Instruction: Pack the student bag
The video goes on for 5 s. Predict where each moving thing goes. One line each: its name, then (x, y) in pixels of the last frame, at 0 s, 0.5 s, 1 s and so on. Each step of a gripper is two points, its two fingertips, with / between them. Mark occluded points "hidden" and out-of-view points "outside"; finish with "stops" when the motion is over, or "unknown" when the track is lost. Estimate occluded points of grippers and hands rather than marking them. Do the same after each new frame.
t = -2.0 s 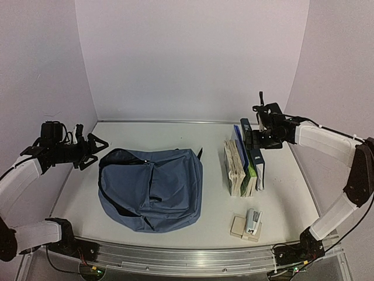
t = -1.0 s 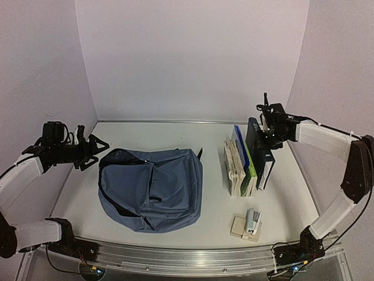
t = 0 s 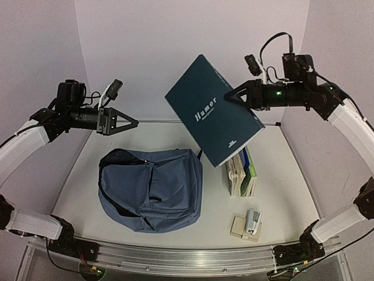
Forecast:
dark teal Humor book: (214, 111) (187, 150) (180, 155) (174, 151) (137, 130) (111, 122) (107, 126) (106, 127) (102, 128) (97, 136) (99, 153)
blue-grey backpack: (152, 189) (152, 189) (152, 189) (152, 189) (152, 189) (152, 189) (152, 189) (152, 189) (152, 188) (154, 183) (159, 175)
left gripper: (138, 122)/(137, 125) (145, 131)/(143, 134) (144, 139)/(143, 141) (143, 138)/(142, 141) (114, 124)/(113, 127) (92, 121)/(90, 124) (89, 126)/(87, 129) (89, 127)/(86, 130) (85, 128)/(83, 131) (79, 136)/(77, 140) (80, 153)/(78, 157)
right gripper: (224, 97)/(227, 95) (201, 132)/(203, 129) (196, 137)/(198, 135) (194, 135)/(197, 131) (182, 138)/(182, 133) (118, 190)/(111, 179) (102, 213)/(92, 199) (105, 212)/(98, 205) (115, 201)/(111, 197) (135, 184)/(132, 180) (147, 170)/(145, 166)

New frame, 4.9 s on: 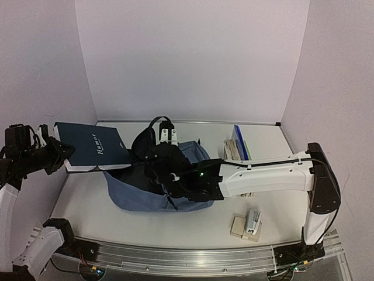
dark teal Humor book: (92, 148) (116, 167) (124, 172) (133, 163) (148, 163) hidden hidden hidden hidden hidden hidden
left gripper: (75, 149)/(73, 152) (94, 166)/(92, 169) (101, 172)/(98, 174) (111, 162)/(108, 165) (130, 161)/(127, 163) (146, 160)/(143, 165) (143, 153)/(135, 166) (117, 145)/(102, 160) stops
right gripper: (148, 172)/(146, 168) (144, 166)/(142, 161) (140, 160)/(138, 156) (137, 161)/(135, 157) (137, 163)/(135, 158) (137, 168)/(136, 163) (138, 182)/(137, 167) (146, 183)/(143, 160) (211, 145)/(213, 126) (251, 147)/(250, 138) (251, 151)/(249, 143)

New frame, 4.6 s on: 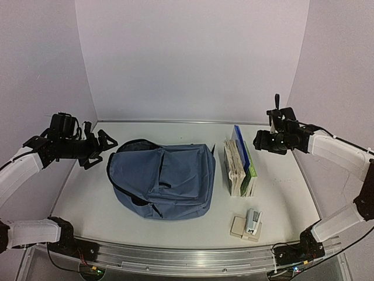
blue plastic folder: (240, 157) (240, 157) (240, 157) (240, 157) (239, 156) (241, 141) (240, 105) (201, 136) (182, 154) (176, 158) (132, 129)
left gripper: (118, 144)/(102, 159) (119, 145)/(103, 160) (119, 145)/(104, 160) (120, 145)/(104, 160) (119, 146)/(104, 161) (119, 147)/(104, 161) (126, 125)/(113, 138) (144, 125)/(137, 133) (152, 138)/(150, 142) (153, 143)/(151, 146) (118, 122)/(116, 124)
right gripper: (255, 149)/(254, 141) (251, 151)/(248, 143) (246, 153)/(242, 146) (243, 154)/(238, 147) (242, 152)/(240, 149) (246, 137)/(245, 133) (250, 98)/(251, 95) (216, 120)/(217, 118) (201, 134)/(202, 131) (197, 135)/(198, 131) (169, 141)/(170, 137)

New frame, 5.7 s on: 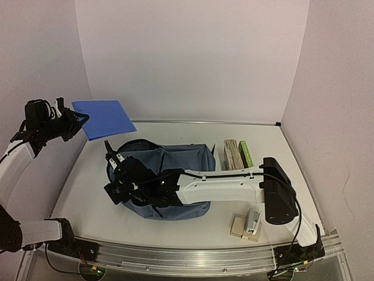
blue plastic folder: (105, 119) (93, 128) (85, 136) (103, 148) (121, 162) (140, 164) hidden hidden hidden hidden hidden
left gripper: (89, 117)/(87, 120) (81, 126)/(79, 130) (73, 136)/(71, 139) (88, 145)/(85, 149) (106, 158)/(103, 161) (127, 158)/(125, 161) (139, 156)/(134, 162) (131, 150)/(121, 161) (107, 143)/(92, 156) (109, 146)/(92, 159) (113, 144)/(96, 158)
right gripper: (115, 204)/(105, 187) (115, 197)/(108, 186) (120, 180)/(118, 176) (134, 163)/(132, 159) (132, 162)/(131, 158) (130, 163)/(128, 158) (128, 163)/(127, 159) (132, 170)/(128, 161) (161, 171)/(155, 152) (214, 150)/(210, 136) (243, 156)/(239, 148)

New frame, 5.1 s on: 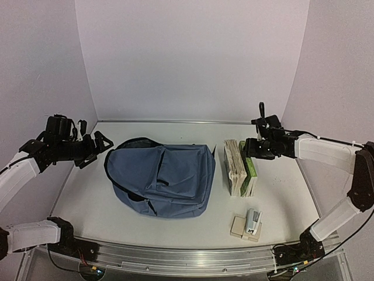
green Treehouse paperback: (248, 170) (249, 170) (257, 157) (238, 145) (200, 158) (183, 170) (174, 173) (149, 155) (107, 130) (94, 128) (85, 133)
left gripper: (113, 144)/(97, 158) (114, 145)/(98, 158) (118, 141)/(103, 152) (135, 136)/(125, 143) (151, 141)/(148, 145) (156, 152)/(154, 156) (157, 157)/(155, 160) (134, 145)/(131, 148) (93, 126)/(89, 130) (81, 125)/(77, 130) (73, 130)/(69, 136)
right gripper: (247, 157)/(243, 149) (246, 158)/(247, 154) (255, 147)/(259, 144) (237, 132)/(241, 128) (197, 140)/(200, 137) (181, 151)/(183, 147) (173, 153)/(175, 149) (155, 161)/(151, 152) (125, 184)/(114, 168) (114, 196)/(105, 181) (115, 191)/(110, 182)

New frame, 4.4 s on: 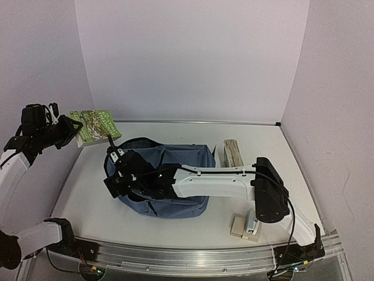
green Treehouse paperback: (95, 128) (86, 132) (80, 137) (94, 148) (116, 157) (135, 159) hidden hidden hidden hidden hidden
left gripper: (83, 124)/(79, 129) (75, 129)/(71, 135) (68, 135)/(65, 141) (81, 145)/(77, 151) (104, 152)/(99, 158) (127, 153)/(123, 159) (128, 151)/(121, 158) (117, 147)/(108, 157) (107, 143)/(94, 155) (105, 143)/(90, 156) (109, 145)/(92, 157)
right gripper: (114, 197)/(104, 180) (115, 192)/(109, 182) (118, 183)/(116, 179) (132, 165)/(131, 161) (130, 167)/(128, 163) (129, 168)/(127, 164) (137, 166)/(135, 158) (151, 164)/(148, 149) (164, 162)/(160, 140) (196, 164)/(193, 143) (227, 169)/(225, 153)

